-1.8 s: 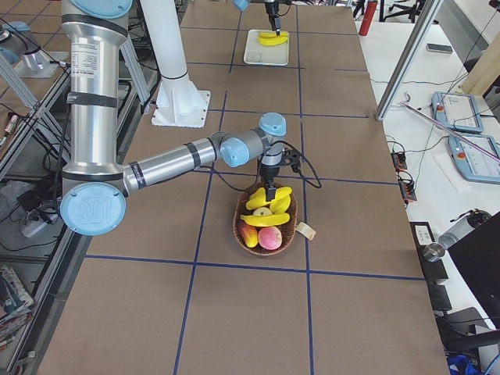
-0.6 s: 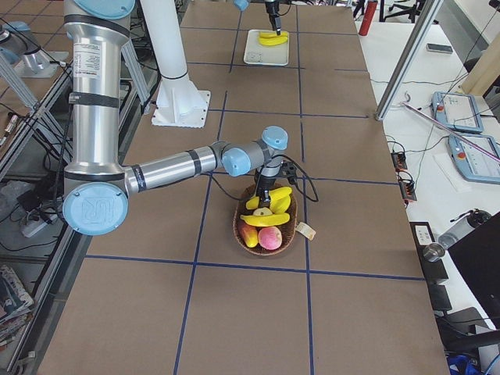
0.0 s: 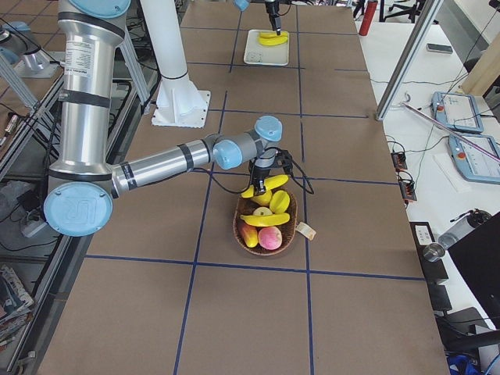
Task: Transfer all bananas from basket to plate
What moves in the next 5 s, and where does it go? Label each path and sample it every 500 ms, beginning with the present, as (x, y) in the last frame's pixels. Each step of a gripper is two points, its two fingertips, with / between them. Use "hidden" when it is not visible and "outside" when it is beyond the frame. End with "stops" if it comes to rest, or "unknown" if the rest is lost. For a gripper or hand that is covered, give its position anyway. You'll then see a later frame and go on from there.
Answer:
yellow banana: (265, 185) (269, 162) (269, 132) (269, 103) (266, 80) (260, 74) (258, 72) (257, 72) (257, 72) (260, 67) (265, 57)
robot's left gripper: (274, 32)/(278, 36) (277, 33)/(281, 37) (287, 43)/(293, 44) (286, 54)/(293, 50) (277, 61)/(283, 56) (268, 67)/(274, 61) (264, 71)/(270, 65) (259, 74)/(264, 69) (260, 75)/(262, 72) (264, 74)/(266, 72) (275, 63)/(278, 64)
robot's right gripper: (253, 185)/(255, 194) (257, 161)/(259, 171) (273, 120)/(275, 129) (267, 91)/(268, 100) (254, 81)/(256, 89) (250, 75)/(251, 83) (249, 72)/(250, 80) (249, 72)/(250, 80) (248, 69)/(250, 80) (248, 60)/(251, 79) (251, 67)/(253, 85)

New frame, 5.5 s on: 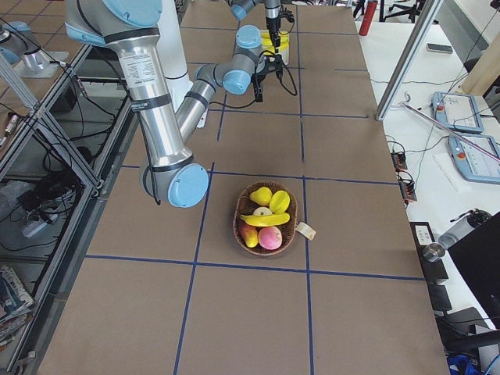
robot's left gripper: (274, 51)/(276, 54) (271, 41)/(273, 45) (272, 41)/(274, 46) (273, 36)/(276, 45) (273, 35)/(276, 43) (276, 37)/(280, 43) stops
robot's right gripper: (259, 82)/(260, 100) (263, 93)/(264, 111) (264, 96)/(265, 114) (267, 104)/(268, 123) (265, 132)/(267, 150) (265, 161)/(269, 180) (259, 189)/(263, 210) (250, 207)/(254, 229) (256, 210)/(259, 232) stops

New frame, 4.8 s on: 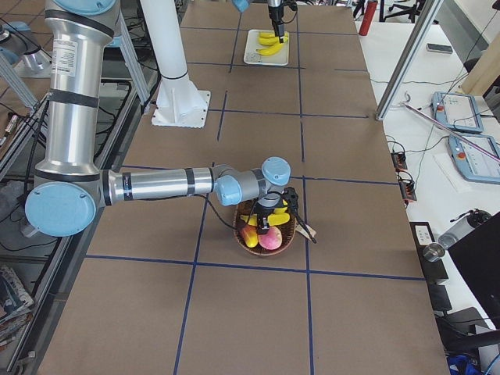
yellow banana: (266, 220) (264, 218) (266, 207) (276, 180) (281, 151) (278, 117) (275, 84) (269, 75) stops
robot's left gripper: (276, 37)/(281, 44) (276, 37)/(281, 43) (276, 37)/(281, 43) (276, 37)/(281, 44) (278, 38)/(282, 44) (278, 44)/(283, 48) (279, 53)/(286, 52) (277, 63)/(286, 59) (272, 69)/(280, 65) (267, 73)/(276, 70) (267, 77)/(273, 74)
robot's right gripper: (256, 213)/(259, 232) (254, 213)/(257, 229) (256, 206)/(258, 217) (259, 186)/(261, 196) (281, 138)/(282, 148) (277, 92)/(278, 100) (264, 77)/(264, 85) (255, 72)/(255, 80) stops

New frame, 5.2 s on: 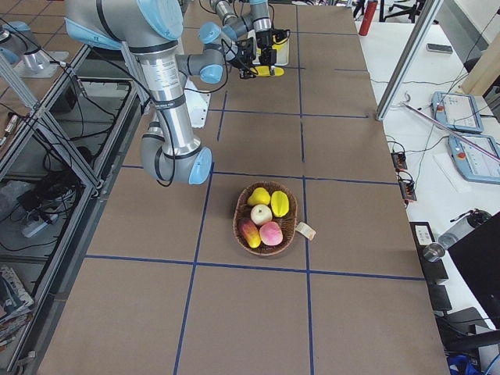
yellow banana: (266, 71) (270, 68) (273, 65) (277, 54) (275, 54) stops
robot's left gripper: (268, 77)/(273, 75) (271, 77)/(274, 75) (277, 70)/(280, 70) (282, 58)/(284, 60) (278, 50)/(279, 52) (277, 50)/(278, 52) (276, 48)/(280, 54) (278, 40)/(283, 47) (290, 19)/(290, 27) outside/(292, 4) outside
robot's right gripper: (254, 69)/(254, 76) (252, 60)/(252, 77) (249, 60)/(250, 79) (250, 63)/(250, 82) (251, 64)/(251, 82) (251, 65)/(251, 83) (251, 65)/(251, 83) (257, 77)/(257, 94) (272, 106)/(274, 120) (298, 147)/(305, 165) (309, 188)/(316, 213)

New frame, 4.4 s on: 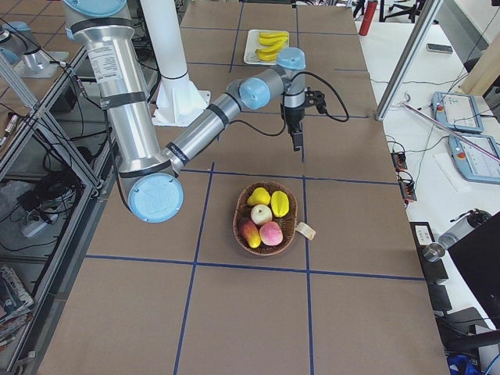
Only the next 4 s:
robot's left gripper: outside/(293, 9) outside outside stops
robot's right gripper: (291, 133)/(296, 150) (310, 181)/(318, 205) (301, 204)/(307, 229) (298, 212)/(303, 239) (296, 214)/(299, 242) (287, 226)/(288, 255) (275, 239)/(276, 268) stops

